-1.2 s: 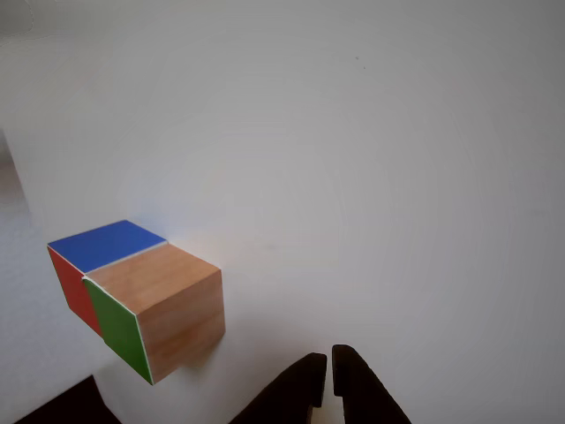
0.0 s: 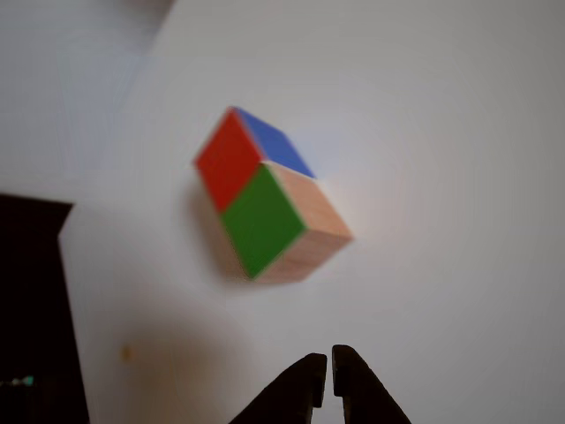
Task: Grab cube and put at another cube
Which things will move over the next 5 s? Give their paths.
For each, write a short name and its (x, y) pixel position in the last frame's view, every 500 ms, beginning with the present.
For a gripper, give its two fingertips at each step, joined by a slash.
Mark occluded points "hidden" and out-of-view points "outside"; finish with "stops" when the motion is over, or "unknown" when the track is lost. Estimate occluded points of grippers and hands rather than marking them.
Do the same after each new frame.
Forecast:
wooden cube with green face: (284, 224) (275, 188) (264, 163) (248, 181) (231, 200) (230, 238) (229, 282) (228, 313) (240, 334) (248, 351) (249, 350)
black robot gripper: (321, 355)/(338, 345) (262, 347)/(339, 345) (203, 343)/(340, 344) (140, 353)/(340, 344) (77, 363)/(340, 344) (54, 368)/(340, 344) (43, 371)/(340, 344) (45, 370)/(340, 344) (65, 369)/(340, 344) (134, 363)/(342, 344) (141, 359)/(344, 345)

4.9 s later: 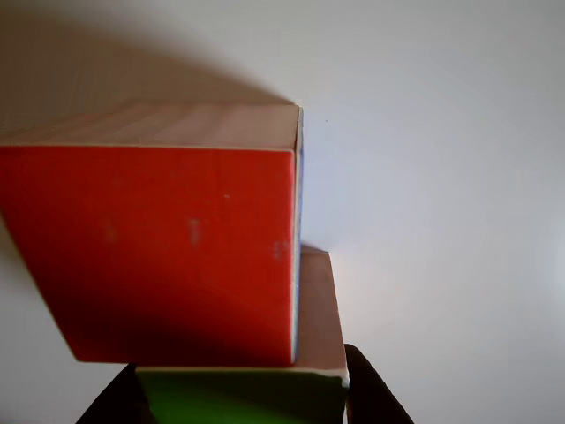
wooden cube with green face: (249, 351) (249, 347) (249, 346) (249, 346) (249, 346) (248, 346) (245, 343) (247, 337) (257, 269) (307, 225) (380, 216)
black robot gripper: (139, 360)/(343, 344) (148, 355)/(344, 345) (148, 355)/(344, 345) (148, 355)/(344, 345) (148, 355)/(344, 344) (147, 355)/(344, 344) (146, 353)/(343, 344) (144, 345)/(343, 343) (145, 346)/(341, 343) (142, 346)/(340, 343) (150, 344)/(339, 342)

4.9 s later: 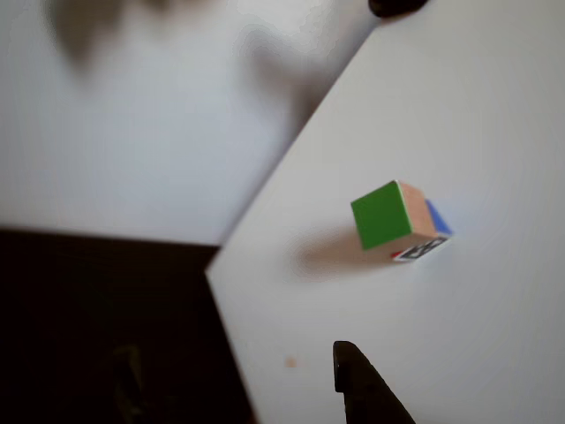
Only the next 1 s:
wooden cube with green face: (394, 220) (325, 201) (169, 246)
black robot gripper: (133, 345)/(339, 342) (215, 338)/(339, 342) (320, 354)/(338, 345)

